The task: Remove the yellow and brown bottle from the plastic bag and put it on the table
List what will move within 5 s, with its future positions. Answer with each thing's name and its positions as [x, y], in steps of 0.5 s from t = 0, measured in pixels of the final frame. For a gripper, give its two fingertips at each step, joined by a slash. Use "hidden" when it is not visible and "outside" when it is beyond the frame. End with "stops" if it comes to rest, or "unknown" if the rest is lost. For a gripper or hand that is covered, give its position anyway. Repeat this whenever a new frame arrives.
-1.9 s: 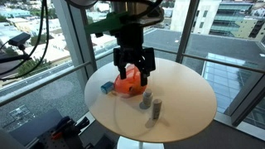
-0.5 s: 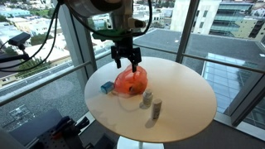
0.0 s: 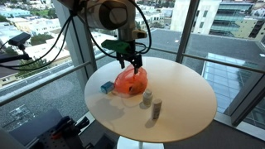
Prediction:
gripper: [136, 74]/[124, 69] [136, 74]/[124, 69] [136, 79]/[125, 74] [137, 82]/[127, 77] [136, 81]/[127, 76] [134, 81]/[125, 76] [134, 83]/[126, 77] [136, 83]/[128, 78] [139, 85]/[130, 79] [138, 88]/[130, 82] [138, 89]/[129, 83]

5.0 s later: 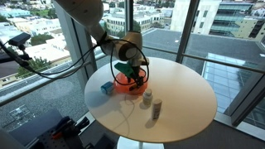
yellow and brown bottle: [136, 87] [134, 85] [133, 83] [132, 82] [131, 80] [128, 77] [125, 76] [122, 77] [124, 80] [132, 88] [134, 98]
orange plastic bag: [131, 83] [130, 82] [130, 81] [130, 80] [130, 79] stops
gripper: [138, 89]/[129, 83] [136, 88]/[128, 82] [134, 88]/[128, 84] [134, 87]/[129, 84] [132, 84]/[127, 80] [129, 80]/[124, 76] [125, 78]/[120, 75] [120, 79]/[114, 75] [124, 82]/[118, 78] [131, 92]/[126, 87] [133, 102]/[129, 96]

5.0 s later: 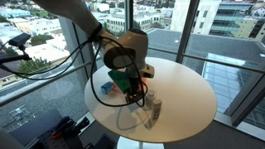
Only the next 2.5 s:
gripper: [133, 102]/[129, 96] [134, 105]/[129, 99] [138, 105]/[130, 94] [134, 97]/[124, 88] [131, 84]/[119, 77] [126, 71]/[114, 66]

